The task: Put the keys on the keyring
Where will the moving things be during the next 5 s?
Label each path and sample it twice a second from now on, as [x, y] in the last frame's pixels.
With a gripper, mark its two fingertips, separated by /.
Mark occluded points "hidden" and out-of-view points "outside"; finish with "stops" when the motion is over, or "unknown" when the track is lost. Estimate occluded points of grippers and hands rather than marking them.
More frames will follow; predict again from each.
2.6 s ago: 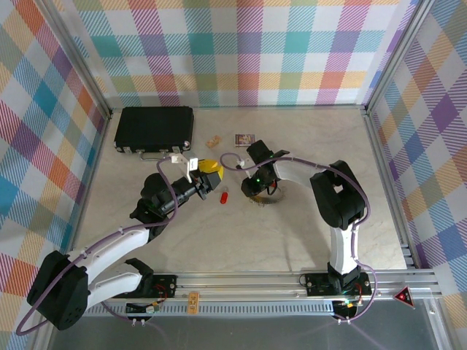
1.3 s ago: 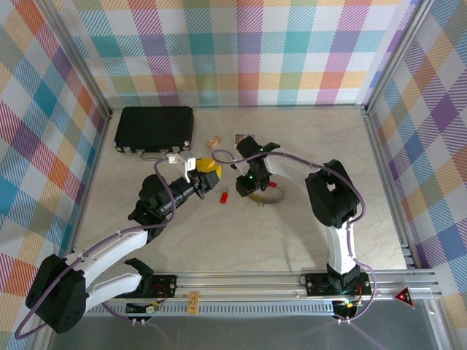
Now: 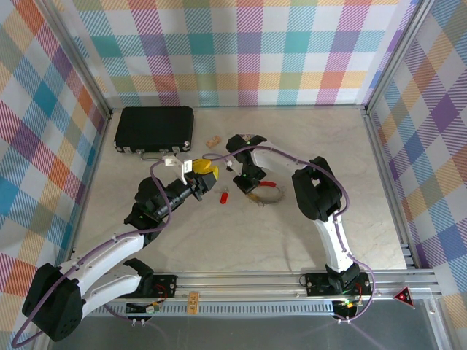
large metal keyring with red grip: [266, 193] [260, 187] [259, 178] [256, 175] [247, 185] [246, 182] [249, 173] [252, 180] [249, 181] [242, 172] [242, 166]
robot's left gripper: [209, 161]/[216, 166] [208, 160]/[215, 165] [217, 158]/[224, 164] [231, 155]/[236, 161] [238, 157]/[242, 164] [240, 160]/[244, 167] [244, 165]/[246, 168] [245, 164]/[245, 164] [244, 162]/[244, 163] [244, 160]/[244, 160] [245, 156]/[245, 156]
robot's right gripper: [248, 191]/[248, 191] [247, 187]/[248, 187] [251, 172]/[251, 172] [253, 161]/[254, 161] [250, 167]/[250, 167] [249, 168]/[250, 168] [248, 169]/[249, 169] [249, 168]/[251, 163] [254, 161]/[257, 156] [255, 158]/[256, 153] [252, 156]/[252, 151]

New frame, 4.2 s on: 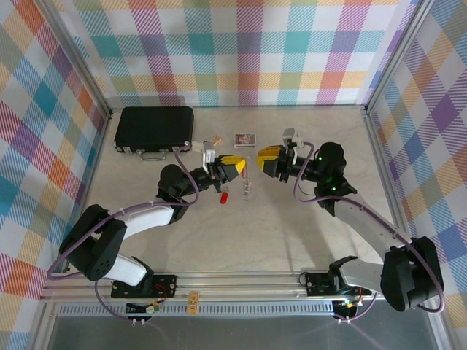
large metal keyring with red grip: [246, 179] [240, 167] [243, 166] [250, 171] [245, 167] [251, 172] [266, 186] [269, 187] [266, 186] stops
robot's left gripper: [244, 160]/[244, 161] [244, 157]/[245, 157] [245, 156]/[245, 156] [245, 156]/[245, 156] [245, 155]/[245, 156] [228, 152]/[234, 157] [213, 173]/[225, 176] [221, 184]/[225, 184] [221, 189]/[226, 189] [225, 191]/[229, 191] [226, 193]/[230, 193]
robot's right gripper: [256, 159]/[259, 154] [253, 156]/[254, 151] [250, 156]/[251, 151] [248, 155]/[248, 153] [248, 155]/[248, 155] [256, 159]/[257, 159] [264, 174]/[264, 174] [270, 175]/[270, 175] stops

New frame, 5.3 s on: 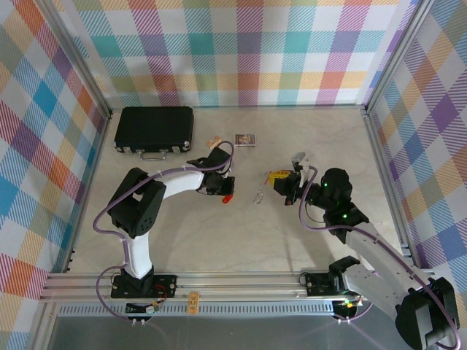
key with red tag: [228, 196] [229, 191] [231, 189] [229, 195] [227, 201] [225, 208] [225, 210] hidden [228, 213] stops
robot's left gripper: [229, 191]/[231, 191] [229, 185]/[229, 185] [230, 184]/[230, 184] [233, 184]/[233, 184] [229, 187]/[230, 188] [223, 204]/[223, 205] [227, 200]/[227, 200] [225, 210]/[226, 210] [223, 216]/[223, 216] [220, 213]/[227, 218] [219, 204]/[229, 210]

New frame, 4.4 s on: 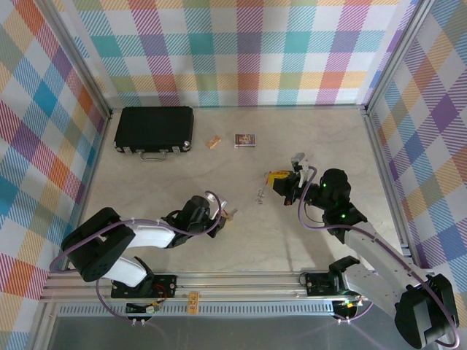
robot's left gripper: [222, 216]/[225, 218] [218, 204]/[229, 210] [220, 211]/[227, 215] [217, 214]/[224, 217] [221, 217]/[227, 220] [222, 216]/[228, 219] [226, 212]/[231, 215] [225, 216]/[230, 219] [226, 218]/[230, 220] [228, 218]/[228, 218] [228, 192]/[229, 192]

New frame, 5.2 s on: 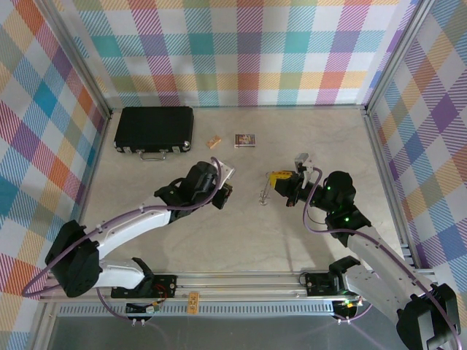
large metal keyring with red grip: [266, 188] [266, 186] [265, 183] [264, 182] [258, 185] [253, 189] stops
robot's left gripper: [229, 186]/[230, 186] [239, 169]/[239, 169] [245, 169]/[245, 170] [242, 164]/[242, 164] [246, 168]/[246, 168] [243, 173]/[243, 173] [242, 175]/[242, 175] stops
robot's right gripper: [271, 176]/[271, 176] [273, 169]/[273, 169] [274, 167]/[274, 167] [269, 167]/[269, 167] [260, 173]/[261, 173] [256, 175]/[256, 175] [255, 177]/[255, 177] stops

